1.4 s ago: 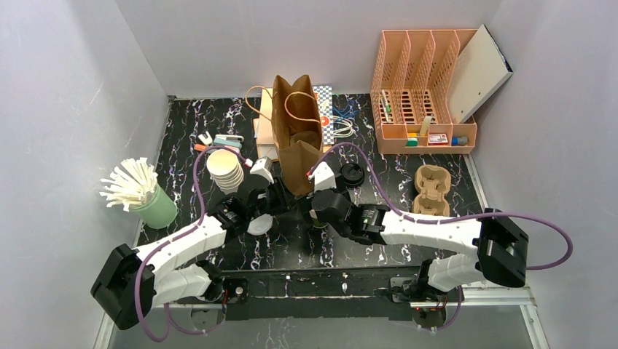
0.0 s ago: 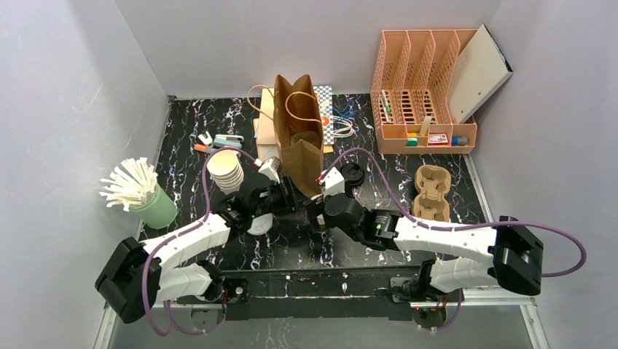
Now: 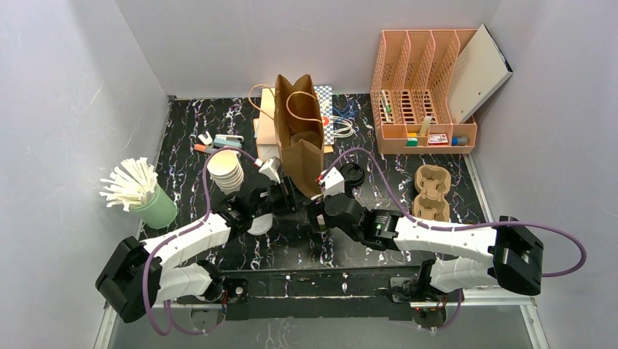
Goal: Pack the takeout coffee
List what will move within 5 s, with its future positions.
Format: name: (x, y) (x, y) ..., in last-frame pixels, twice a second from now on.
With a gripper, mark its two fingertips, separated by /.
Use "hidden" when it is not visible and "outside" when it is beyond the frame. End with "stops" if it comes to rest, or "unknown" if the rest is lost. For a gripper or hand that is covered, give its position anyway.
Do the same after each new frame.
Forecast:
robot's right gripper: (308, 213)/(332, 199) (308, 213)/(332, 199) (320, 207)/(343, 198) (339, 206)/(347, 205) (335, 220)/(340, 220) (333, 218)/(337, 219) (332, 217)/(337, 219) (332, 217)/(336, 219) (334, 223)/(338, 225) (330, 217)/(337, 220) (329, 217)/(336, 220)

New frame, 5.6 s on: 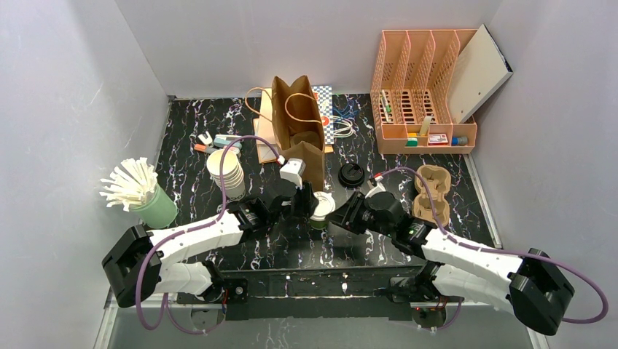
robot's left gripper: (307, 199)/(318, 202) (308, 199)/(319, 202) (308, 198)/(319, 201) (307, 197)/(317, 199) (306, 196)/(316, 198) (305, 195)/(316, 197) (305, 196)/(316, 198) (306, 199)/(320, 203) (302, 195)/(327, 203) (311, 197)/(338, 210) (312, 192)/(338, 209)
robot's right gripper: (327, 216)/(333, 219) (328, 217)/(333, 221) (327, 216)/(332, 221) (325, 215)/(329, 219) (324, 214)/(328, 218) (324, 214)/(328, 218) (324, 213)/(330, 217) (332, 215)/(347, 218) (334, 206)/(350, 207) (354, 195)/(370, 198) (361, 195)/(378, 199)

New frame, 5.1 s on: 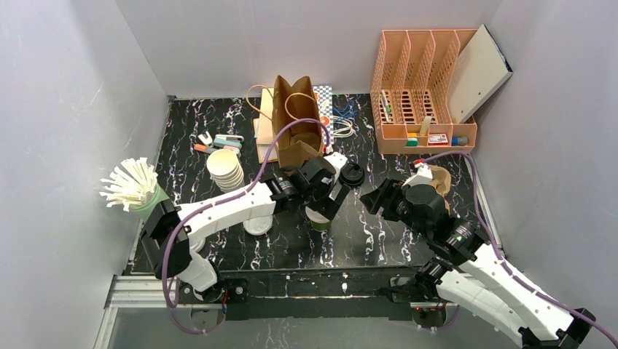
robot's right gripper: (362, 196)/(379, 200) (362, 197)/(378, 200) (354, 209)/(367, 211) (339, 223)/(347, 225) (338, 218)/(344, 219) (337, 220)/(344, 222) (332, 221)/(338, 223) (330, 220)/(335, 222) (329, 218)/(334, 220) (328, 216)/(330, 218) (326, 216)/(328, 218)

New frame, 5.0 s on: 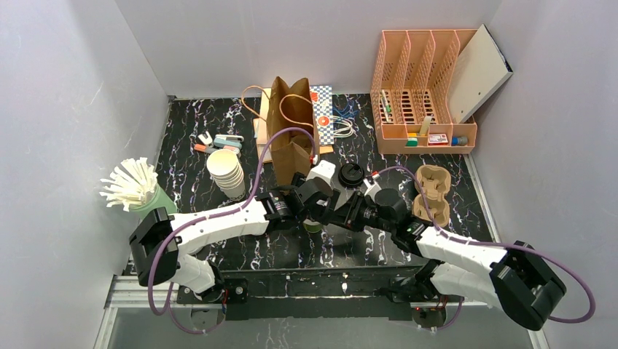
robot's left gripper: (304, 200)/(327, 211) (303, 201)/(328, 212) (294, 204)/(321, 219) (298, 195)/(326, 210) (272, 195)/(296, 198) (272, 208)/(286, 206) (273, 210)/(284, 207) (279, 214)/(287, 212) (284, 220)/(292, 217) stops
robot's right gripper: (326, 216)/(329, 218) (335, 227)/(338, 229) (335, 219)/(340, 221) (333, 215)/(343, 216) (318, 200)/(334, 188) (302, 216)/(313, 195) (299, 223)/(310, 201) (297, 224)/(308, 201) (297, 226)/(309, 203) (297, 225)/(309, 203) (300, 224)/(314, 203)

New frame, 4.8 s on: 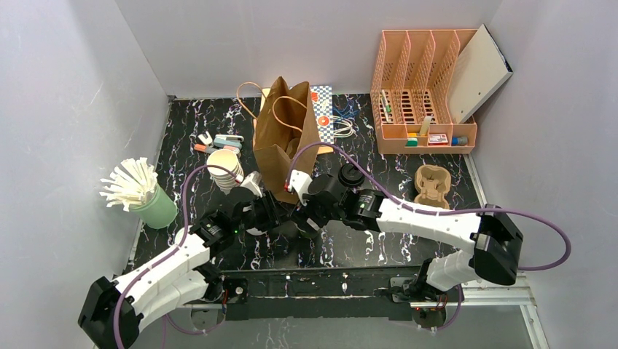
green coffee cup with white lid: (308, 220) (310, 220) (311, 220) (313, 220) (314, 221) (316, 222) (318, 223) stops
robot's left gripper: (287, 219)/(294, 217) (292, 217)/(297, 215) (294, 215)/(299, 213) (294, 215)/(299, 213) (296, 214)/(301, 212) (300, 213)/(305, 211) (302, 214)/(306, 212) (299, 214)/(305, 211) (300, 227)/(304, 224) stops
robot's right gripper: (300, 225)/(313, 203) (302, 223)/(316, 203) (303, 222)/(318, 203) (302, 222)/(319, 204) (303, 221)/(322, 205) (306, 221)/(327, 207) (308, 221)/(329, 209) stops

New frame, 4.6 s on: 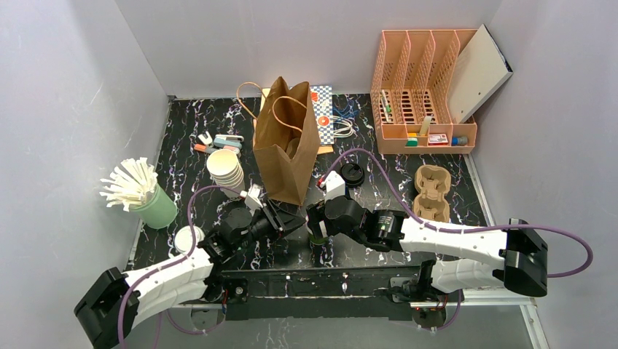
robot's left gripper: (302, 223)/(305, 219) (303, 223)/(306, 220) (303, 223)/(305, 221) (304, 223)/(306, 222) (303, 221)/(306, 219) (298, 218)/(304, 216) (301, 217)/(306, 215) (305, 228)/(309, 226) (309, 232)/(313, 230) stops
robot's right gripper: (310, 224)/(331, 212) (310, 224)/(331, 212) (308, 225)/(329, 213) (309, 225)/(331, 213) (310, 231)/(334, 217) (315, 233)/(340, 220) (311, 225)/(337, 213) (345, 211)/(357, 210) (345, 225)/(349, 224) stops

